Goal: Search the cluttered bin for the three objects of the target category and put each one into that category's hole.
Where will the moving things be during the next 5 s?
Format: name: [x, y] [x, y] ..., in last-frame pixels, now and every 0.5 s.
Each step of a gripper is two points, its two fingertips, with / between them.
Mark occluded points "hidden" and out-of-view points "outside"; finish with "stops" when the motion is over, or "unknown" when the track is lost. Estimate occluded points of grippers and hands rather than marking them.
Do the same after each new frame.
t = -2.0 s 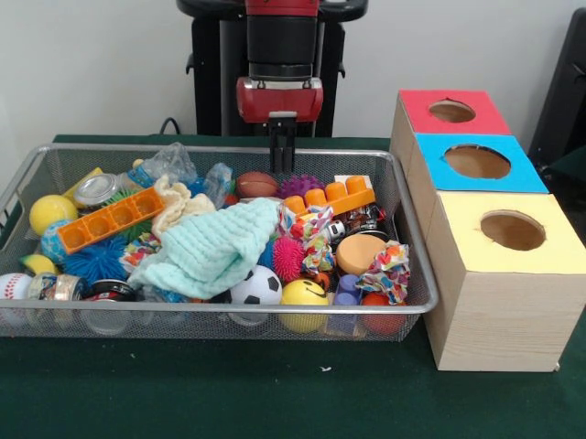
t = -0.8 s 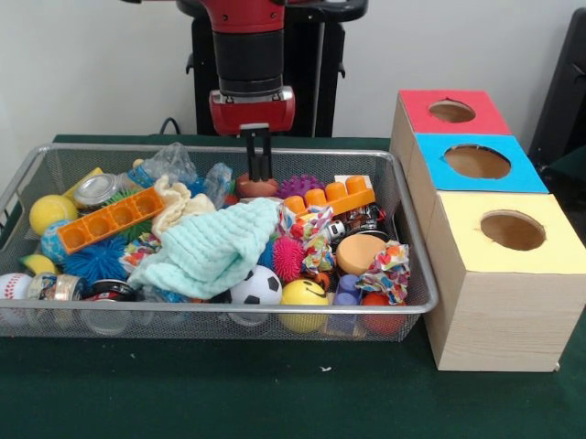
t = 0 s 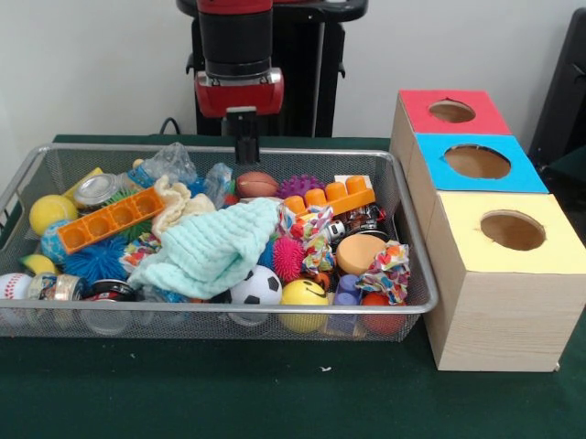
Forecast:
crushed silver can: [98, 192] [98, 192] [98, 192] [93, 193] [83, 196] [78, 197] [64, 197] [43, 176] [46, 168] [56, 167] [56, 167]
crushed clear plastic bottle: [160, 170] [160, 170] [160, 170] [154, 174] [146, 178] [140, 185] [121, 189] [88, 189] [91, 188] stops
long orange building block: [111, 220] [111, 220] [111, 220] [111, 220] [113, 220] [113, 220] [111, 222] [92, 226] stops
cream knitted cloth: [179, 208] [179, 208] [179, 208] [179, 206] [178, 206] [178, 205] [172, 206] [157, 203] stops
gripper: [245, 163]/[245, 163] [212, 147]/[212, 147] [190, 148]/[190, 148] [177, 160]/[177, 160] [169, 163]/[169, 163] [169, 171]/[169, 171] [135, 198]/[135, 198] [89, 204]/[89, 204] [85, 188]/[85, 188] [98, 139]/[98, 139] [101, 133]/[101, 133]

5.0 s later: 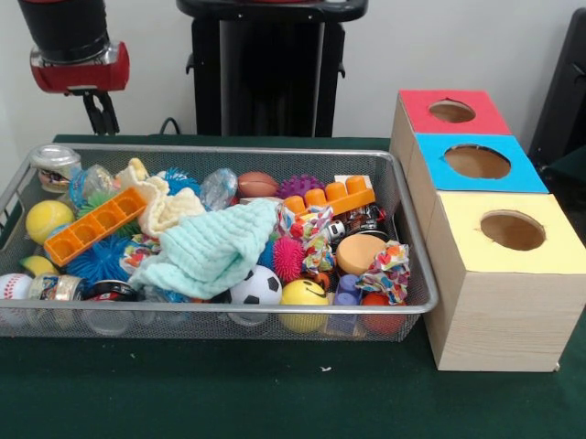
gripper: [101, 133]/[101, 133] [106, 166]/[106, 166] [152, 169]/[120, 174] [179, 160]/[148, 165] [172, 151]/[141, 155] [155, 150]/[123, 154] [154, 155]/[124, 160] [153, 159]/[124, 164] [147, 160]/[118, 165] [155, 169]/[127, 175] [159, 179]/[132, 185]

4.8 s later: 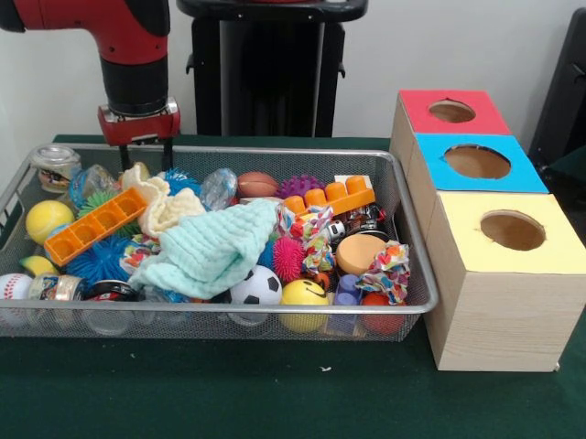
yellow plush duck: [136, 177] [136, 179] [136, 181] [134, 182] [132, 182] [123, 171] [123, 153] [140, 136] [183, 114] [246, 101] [309, 88]
gripper: [159, 176]/[132, 182] [157, 181]/[129, 187] [156, 184]/[129, 190] [141, 188]/[139, 188] [137, 187]/[137, 187] [128, 167]/[128, 167] [117, 150]/[117, 150] [143, 129]/[143, 129] [184, 106]/[184, 106] [240, 88]/[240, 88] [313, 83]/[313, 83]

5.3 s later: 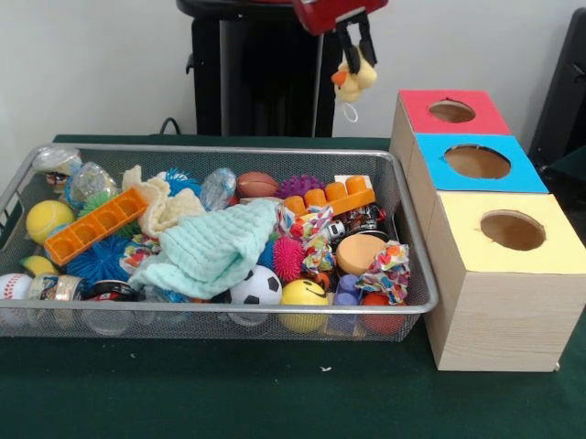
yellow plush duck: [353, 77] [367, 60] [375, 48] [397, 53] [432, 63] [458, 74] [455, 82] [442, 88] [441, 87] [440, 80] [445, 72]
gripper: [363, 66]/[363, 66] [368, 42]/[368, 42] [381, 34]/[381, 34] [408, 44]/[408, 44] [449, 54]/[449, 54] [471, 65]/[471, 65] [459, 75]/[459, 75] [447, 79]/[447, 79] [448, 78]/[448, 78] [446, 70]/[446, 70] [451, 63]/[451, 63]

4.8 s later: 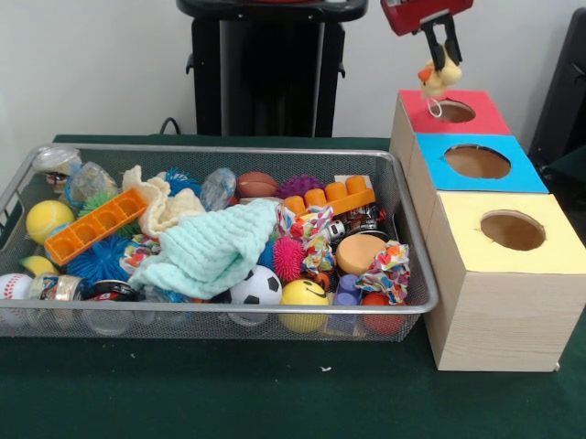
yellow plush duck: [439, 74] [450, 69] [459, 71] [463, 74] [462, 93] [461, 104] stops
gripper: [445, 66]/[445, 66] [456, 62]/[456, 62] [469, 65]/[469, 65] [473, 63]/[465, 67] [487, 57]/[459, 70] [487, 57]/[459, 70] [488, 56]/[460, 69] [485, 57]/[457, 70] [469, 64]/[469, 64] stops

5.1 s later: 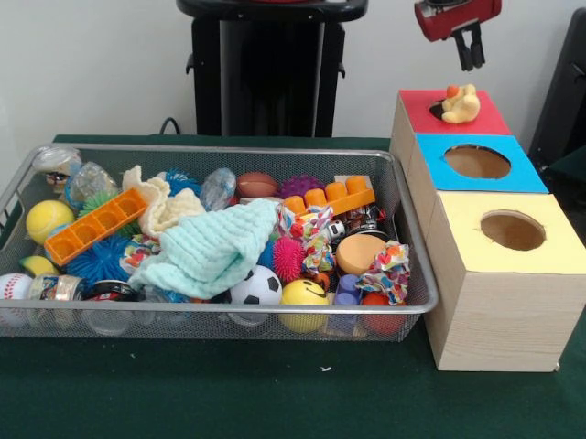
gripper: [470, 66]/[470, 66] [475, 77]/[475, 77] [468, 86]/[468, 86] [463, 86]/[463, 86] [458, 90]/[458, 90] [456, 94]/[456, 94] [454, 95]/[454, 95] [452, 91]/[452, 91] [449, 83]/[449, 83] [460, 80]/[460, 80] [481, 75]/[481, 75]

